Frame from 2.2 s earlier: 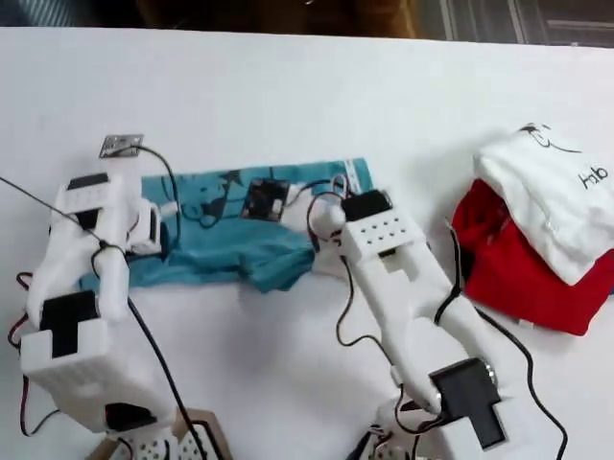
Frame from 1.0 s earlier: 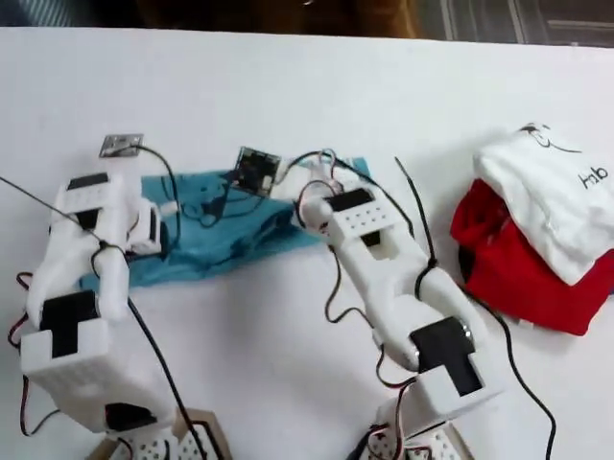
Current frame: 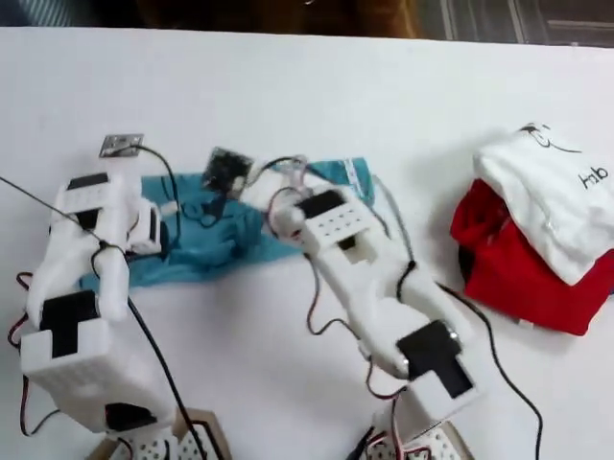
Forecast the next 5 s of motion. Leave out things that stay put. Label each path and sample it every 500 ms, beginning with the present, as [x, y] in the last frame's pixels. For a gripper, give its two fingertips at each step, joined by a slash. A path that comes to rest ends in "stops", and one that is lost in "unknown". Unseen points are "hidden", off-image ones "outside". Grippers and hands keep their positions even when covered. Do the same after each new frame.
teal shirt: [225, 226] [225, 226] [225, 226] [225, 226] [225, 226] [225, 226] [225, 226] [213, 228] [197, 231] [181, 234] [185, 229]
left gripper: [163, 259]/[144, 259] [163, 259]/[144, 259] [161, 249]/[142, 250] [146, 233]/[128, 237] [110, 239]/[93, 245] [82, 247]/[65, 254] [94, 269]/[71, 276] [83, 274]/[64, 281] [66, 275]/[53, 280] [49, 276]/[42, 280] [58, 239]/[51, 244]
right gripper: [266, 230]/[272, 219] [243, 248]/[249, 238] [242, 231]/[248, 221] [218, 247]/[225, 237] [215, 244]/[223, 235] [232, 217]/[240, 209] [267, 193]/[273, 184] [282, 188]/[289, 178] [292, 186]/[299, 176] [303, 185]/[310, 175] [310, 183]/[316, 173]

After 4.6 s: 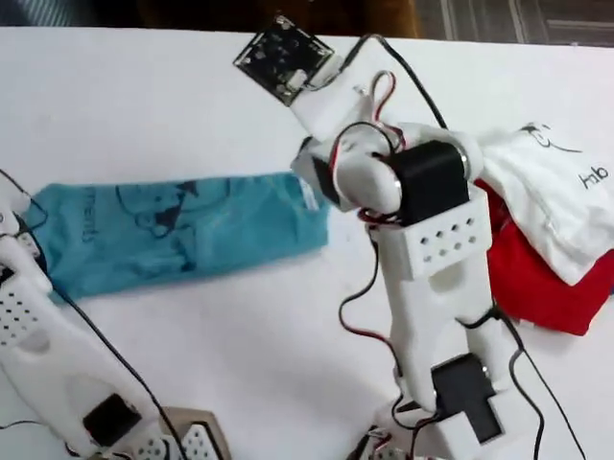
teal shirt: [178, 235] [187, 228] [240, 222] [257, 218] stops
left gripper: [46, 276]/[40, 280] [61, 230]/[54, 235] [217, 207]/[207, 207] [294, 213]/[286, 210] [297, 209]/[271, 204] [158, 169]/[130, 172] [127, 228]/[104, 230] [131, 237]/[108, 239] stops
right gripper: [305, 185]/[312, 174] [311, 182]/[318, 172] [376, 167]/[385, 161] [391, 164]/[400, 158] [392, 164]/[401, 158] [382, 168]/[390, 163] [279, 195]/[289, 190] [268, 199]/[290, 193] [270, 195]/[299, 186] [276, 197]/[309, 189] [280, 200]/[313, 192]

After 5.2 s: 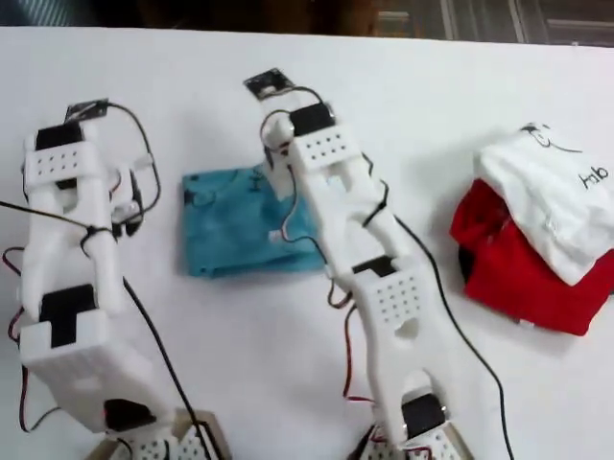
left gripper: [130, 234]/[108, 237] [130, 234]/[108, 237] [130, 234]/[108, 237] [130, 234]/[108, 237] [130, 234]/[108, 237] [111, 246]/[91, 250] [92, 259]/[73, 264] [73, 271]/[56, 278] [82, 285]/[65, 291] [91, 299]/[73, 304] [99, 311]/[81, 315]
right gripper: [280, 200]/[314, 192] [282, 205]/[314, 196] [295, 208]/[317, 201] [306, 208]/[321, 203] [312, 207]/[324, 203] [281, 218]/[293, 213] [251, 229]/[262, 224] [221, 241]/[230, 234] [218, 244]/[228, 237] [216, 247]/[225, 241] [222, 251]/[232, 245]

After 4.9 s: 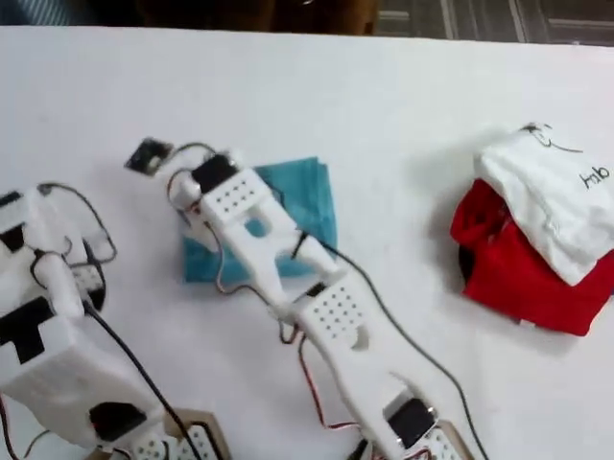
teal shirt: [261, 222] [261, 222] [261, 223] [261, 223] [261, 223] [261, 223] [261, 223] [261, 223] [262, 223] [262, 222] [295, 204]
right gripper: [214, 250]/[224, 243] [255, 256]/[265, 250] [288, 259]/[298, 253] [311, 219]/[321, 214] [321, 195]/[332, 191] [319, 194]/[333, 190] [306, 198]/[328, 192] [292, 199]/[319, 192] [295, 201]/[314, 196] [297, 203]/[309, 200] [334, 179]/[345, 178]

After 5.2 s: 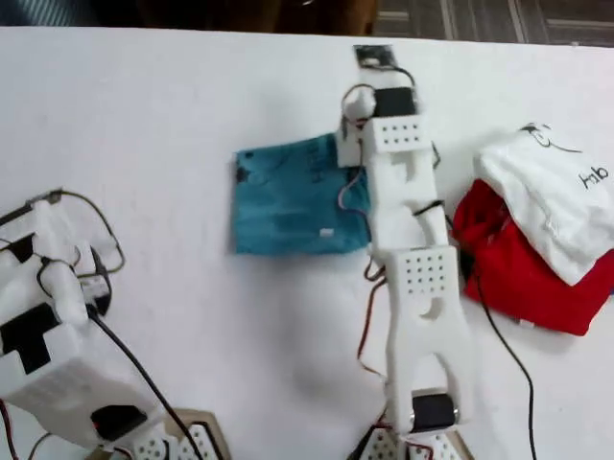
teal shirt: [309, 196] [396, 176] [484, 156] [552, 144] [545, 166] [537, 187] [535, 184] stops
right gripper: [348, 170]/[359, 169] [435, 161]/[444, 163] [522, 153]/[530, 156] [588, 152]/[596, 158] [575, 183]/[583, 190] [561, 215]/[571, 221] [567, 209]/[583, 221] [583, 188]/[602, 200] [520, 163]/[541, 169] [405, 166]/[427, 165] [340, 200]/[358, 195]

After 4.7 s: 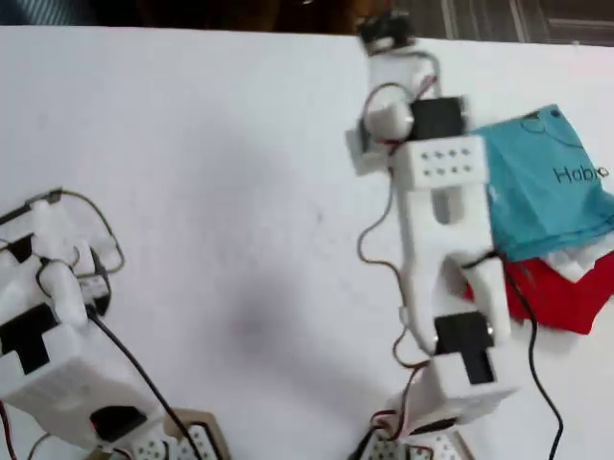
left gripper: [103, 315]/[84, 319] [103, 315]/[84, 319] [103, 315]/[84, 319] [103, 315]/[85, 319] [106, 315]/[92, 319] [133, 315]/[123, 317] [166, 314]/[158, 313] [168, 320]/[161, 319] [171, 325]/[163, 324] stops
right gripper: [362, 174]/[382, 171] [326, 218]/[342, 212] [327, 243]/[343, 238] [339, 267]/[355, 262] [342, 283]/[355, 277] [347, 298]/[358, 292] [353, 312]/[363, 308] [335, 299]/[343, 294] [318, 287]/[324, 281] [318, 287]/[324, 281] [334, 306]/[342, 300]

